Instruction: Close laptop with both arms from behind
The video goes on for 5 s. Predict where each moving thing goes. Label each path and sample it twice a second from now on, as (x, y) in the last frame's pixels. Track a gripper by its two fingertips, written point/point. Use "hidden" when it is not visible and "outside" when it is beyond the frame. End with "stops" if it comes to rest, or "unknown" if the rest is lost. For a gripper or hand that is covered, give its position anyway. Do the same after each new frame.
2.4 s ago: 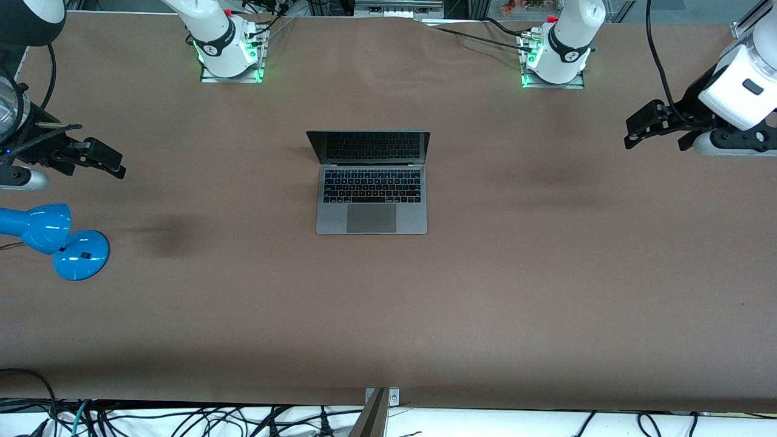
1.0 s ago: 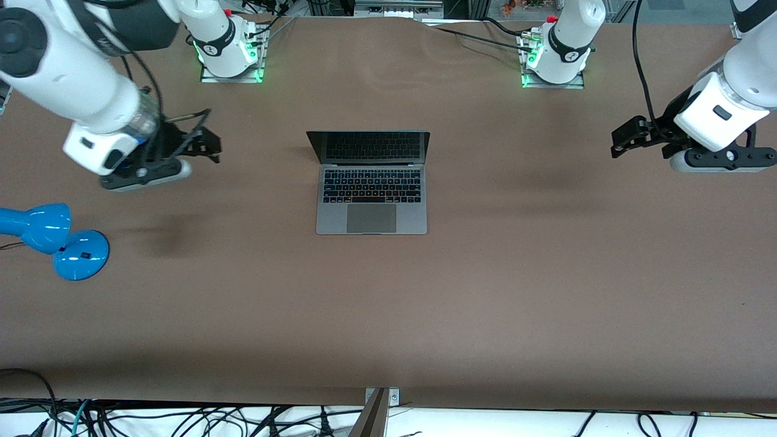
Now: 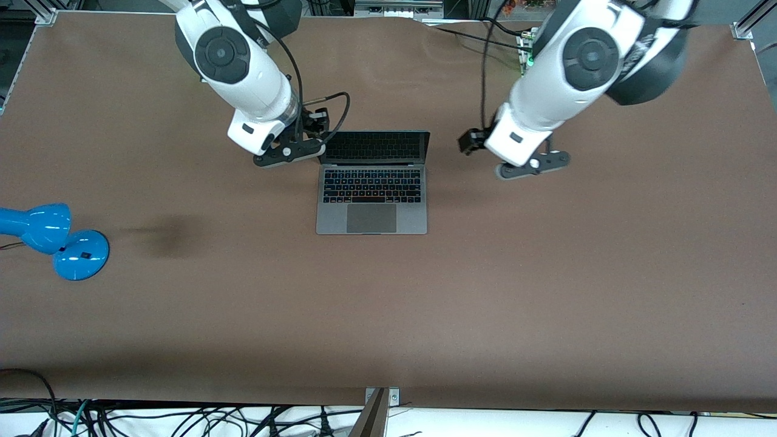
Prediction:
grey laptop: (370, 182) (370, 182) (370, 182) (370, 185) (370, 188) (370, 192) (371, 197) stops
robot's left gripper: (467, 151)/(507, 143) (421, 122)/(438, 116) (420, 111)/(421, 111) (416, 119)/(416, 119) (416, 136)/(416, 135) (414, 147)/(414, 147) (412, 156)/(412, 156) (415, 164)/(415, 164) (413, 172)/(414, 172) (414, 186)/(415, 186) (420, 203)/(420, 203)
robot's right gripper: (296, 142)/(319, 136) (315, 124)/(316, 124) (313, 119)/(314, 119) (316, 117)/(316, 117) (319, 128)/(320, 128) (319, 143)/(319, 143) (311, 158)/(311, 158) (313, 175)/(314, 175) (318, 188)/(318, 188) (319, 201)/(320, 201) (323, 212)/(323, 211)

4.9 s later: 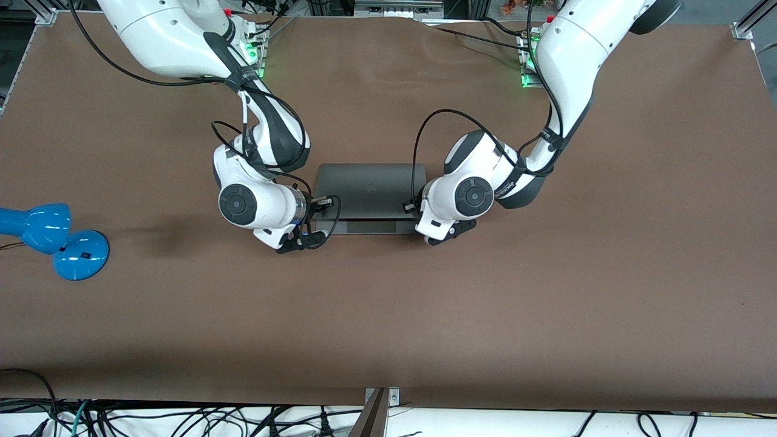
robot's left gripper: (418, 201)/(418, 201) (420, 208)/(420, 208) (421, 215)/(421, 214) (420, 216)/(420, 216) (417, 222)/(427, 218) (418, 230)/(447, 216) (437, 191)/(474, 178) (494, 165)/(538, 158) (552, 157)/(600, 153) (601, 146)/(650, 148) (631, 131)/(681, 139)
robot's right gripper: (322, 210)/(323, 209) (323, 220)/(324, 220) (325, 225)/(325, 225) (325, 227)/(326, 227) (317, 234)/(332, 228) (296, 246)/(325, 232) (230, 225)/(266, 212) (162, 193)/(206, 181) (107, 159)/(158, 151) (68, 118)/(122, 117) (69, 131)/(121, 132)

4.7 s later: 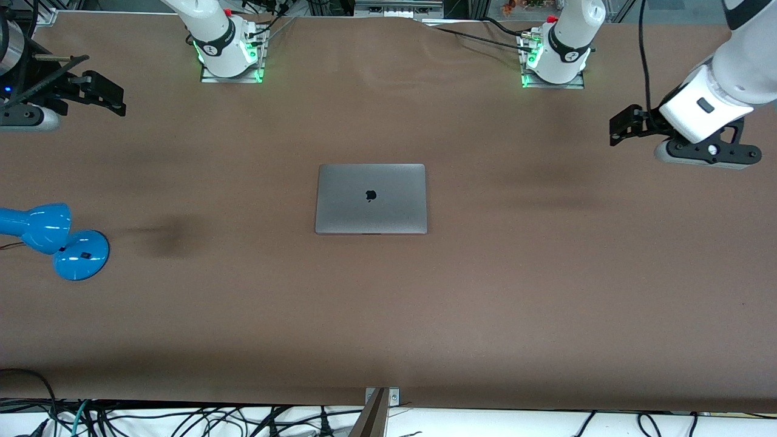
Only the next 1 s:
robot's left gripper: (613, 141)/(662, 145) (636, 129)/(686, 137) (633, 132)/(682, 138)
robot's right gripper: (69, 111)/(123, 112) (66, 137)/(117, 139) (63, 139)/(113, 141)

